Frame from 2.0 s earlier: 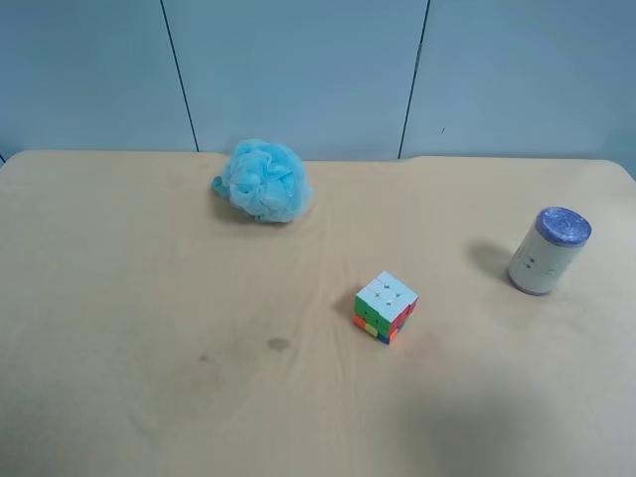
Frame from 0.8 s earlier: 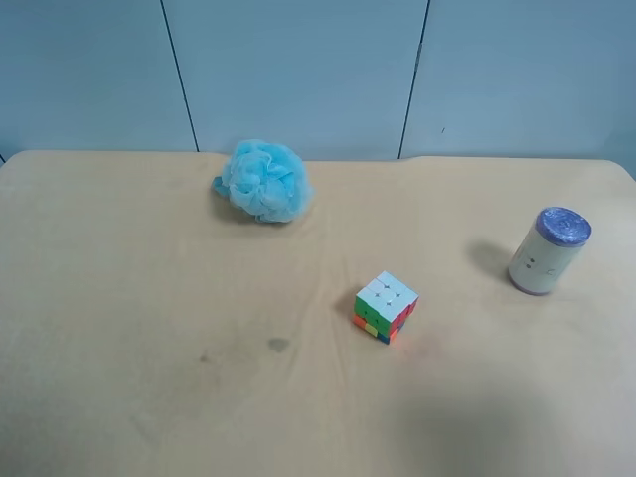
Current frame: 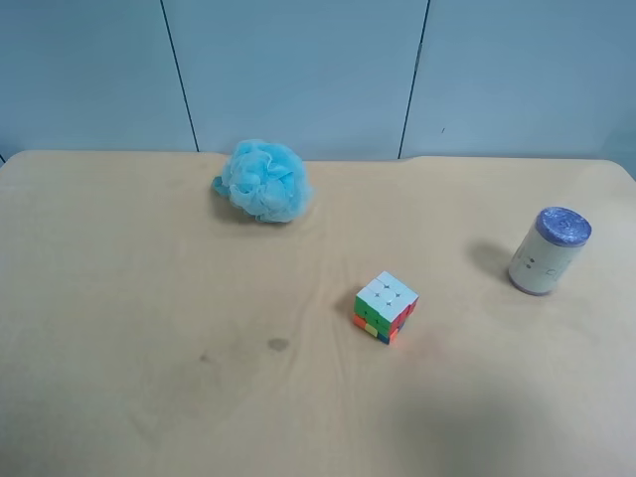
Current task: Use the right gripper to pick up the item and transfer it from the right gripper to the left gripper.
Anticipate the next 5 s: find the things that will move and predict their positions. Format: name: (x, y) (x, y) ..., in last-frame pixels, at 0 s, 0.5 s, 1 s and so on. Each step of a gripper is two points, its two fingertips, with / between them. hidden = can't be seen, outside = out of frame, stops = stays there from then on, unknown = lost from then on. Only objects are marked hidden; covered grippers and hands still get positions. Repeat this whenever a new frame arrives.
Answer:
right gripper: outside outside outside (562, 222)/(634, 222) (531, 231)/(623, 230) (539, 240)/(631, 238) (540, 241)/(628, 238) (526, 247)/(609, 245) (523, 247)/(597, 245) (525, 246)/(587, 245) (532, 246)/(581, 244)

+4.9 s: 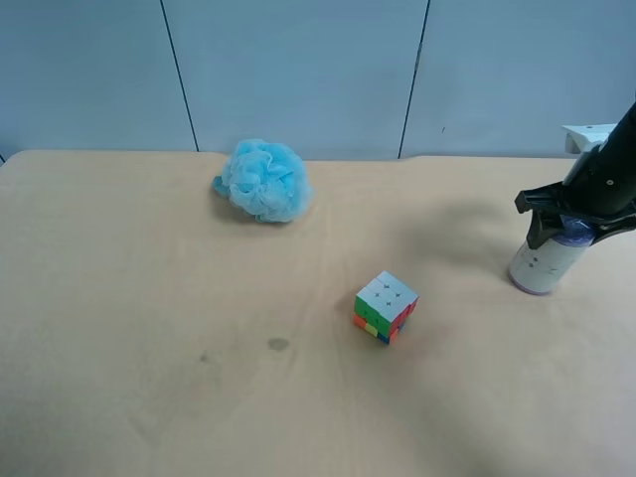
white roll with purple ends: (553, 251) (553, 251) (562, 243) (559, 237) (480, 225) (434, 194) (409, 193) (365, 204) (351, 210) stops
right gripper: (532, 246)/(581, 244) (532, 246)/(581, 244) (541, 237)/(594, 236) (537, 230)/(591, 231) (470, 204)/(517, 218) (434, 166)/(471, 193) (411, 164)/(441, 198) (368, 173)/(396, 207) (354, 181)/(382, 214) stops

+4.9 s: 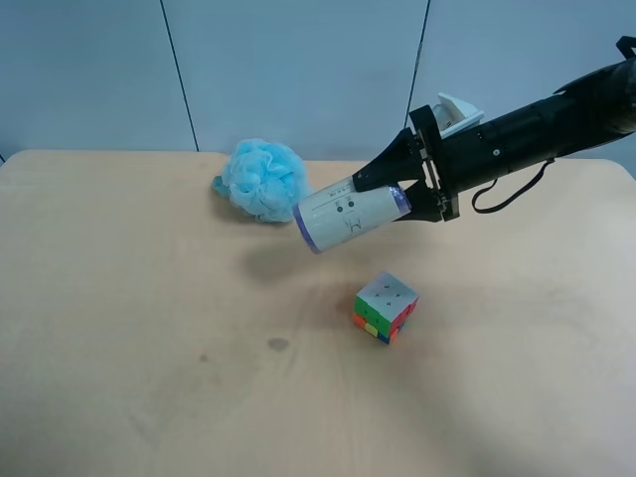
white roll with purple ends: (351, 212) (351, 212) (334, 213) (314, 214) (293, 215) (281, 207) (274, 200) (272, 195) stops
left gripper: outside (163, 216)/(116, 244) (179, 204)/(143, 240) (199, 189)/(176, 234) (219, 174)/(210, 229) (243, 176)/(231, 231) (256, 170)/(243, 226) (256, 168)/(243, 219) stops
right gripper: (354, 183)/(382, 215) (354, 183)/(382, 215) (338, 183)/(366, 216) (317, 183)/(346, 217) (297, 184)/(326, 219) (287, 175)/(314, 213) (280, 167)/(307, 207) (279, 163)/(306, 203) (279, 162)/(306, 201) (279, 160)/(305, 197) (278, 156)/(304, 194)

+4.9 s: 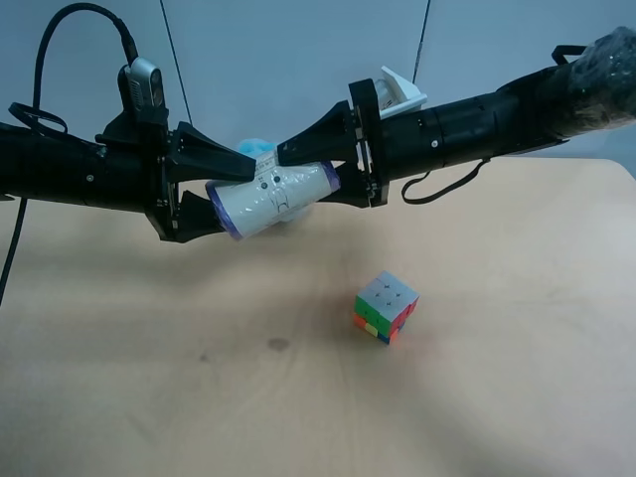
white roll with purple ends: (272, 193) (272, 193) (281, 197) stops
right gripper: (278, 156)/(304, 194) (278, 156)/(304, 194) (276, 157)/(308, 202) (329, 165)/(358, 187) (382, 173)/(407, 173) (411, 177)/(435, 165) outside outside outside outside outside

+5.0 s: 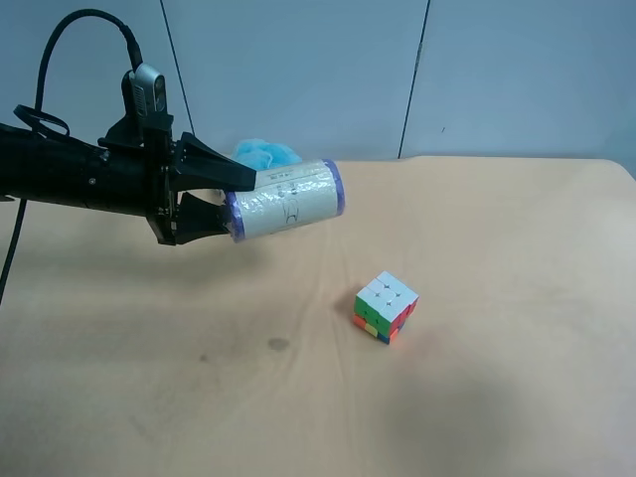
white roll with purple ends: (284, 200) (279, 188) (255, 178) (171, 171) (145, 187) (133, 208) (121, 229) (113, 237) stops
left gripper: (255, 180)/(244, 222) (251, 167)/(239, 206) (232, 156)/(217, 188) (166, 149)/(144, 164) (148, 167)/(122, 174) (141, 192)/(112, 193) (134, 216)/(103, 211) (128, 229)/(94, 220) (133, 227)/(88, 214) (131, 211)/(73, 190) (118, 166)/(52, 146)

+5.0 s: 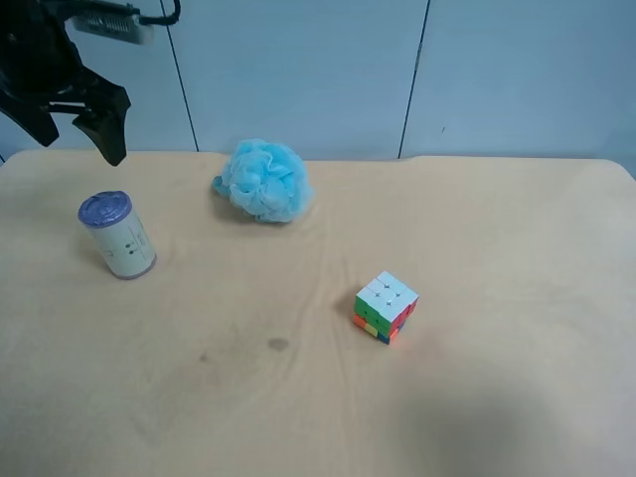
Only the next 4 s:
left gripper: (117, 162)/(51, 142) (35, 60)/(13, 38) outside outside outside outside outside outside outside

